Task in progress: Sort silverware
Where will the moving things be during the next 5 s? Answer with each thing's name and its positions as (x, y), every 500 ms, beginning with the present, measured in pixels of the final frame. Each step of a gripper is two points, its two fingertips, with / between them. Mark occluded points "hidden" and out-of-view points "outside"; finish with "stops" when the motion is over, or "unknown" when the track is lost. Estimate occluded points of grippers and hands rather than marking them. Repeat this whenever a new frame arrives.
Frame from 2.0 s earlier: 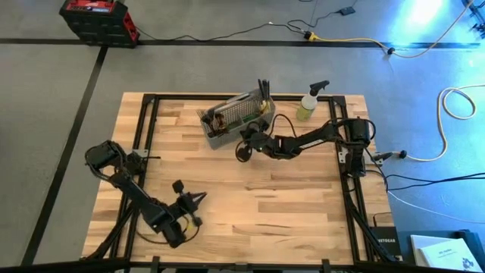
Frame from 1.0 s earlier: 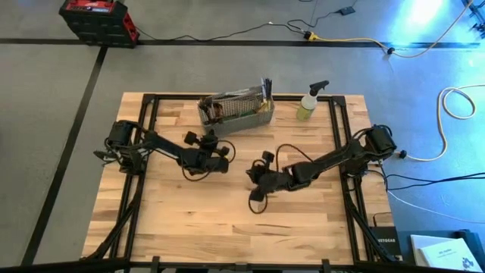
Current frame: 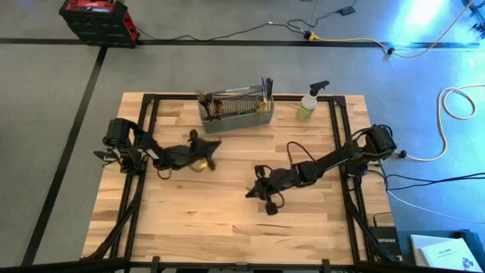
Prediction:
robot's left gripper: (221, 141)/(221, 141) (219, 157)/(219, 157) (210, 153)/(210, 153) (210, 155)/(210, 155) (210, 157)/(210, 157) (210, 163)/(210, 163) (202, 165)/(202, 165) (190, 163)/(190, 163) stops
robot's right gripper: (246, 197)/(246, 197) (265, 171)/(265, 171) (279, 167)/(279, 166) (279, 166)/(279, 166) (277, 160)/(277, 160) (279, 158)/(279, 158) (285, 157)/(285, 157) (293, 158)/(293, 158) (299, 157)/(299, 157) stops

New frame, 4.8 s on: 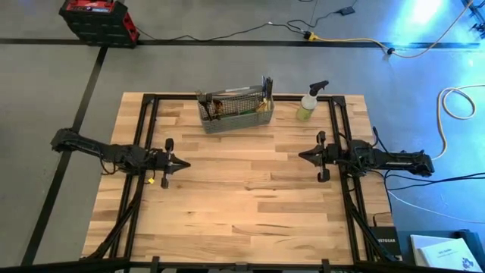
robot's right gripper: (299, 155)/(299, 155) (299, 155)/(299, 155) (299, 155)/(299, 155) (300, 143)/(300, 143) stops

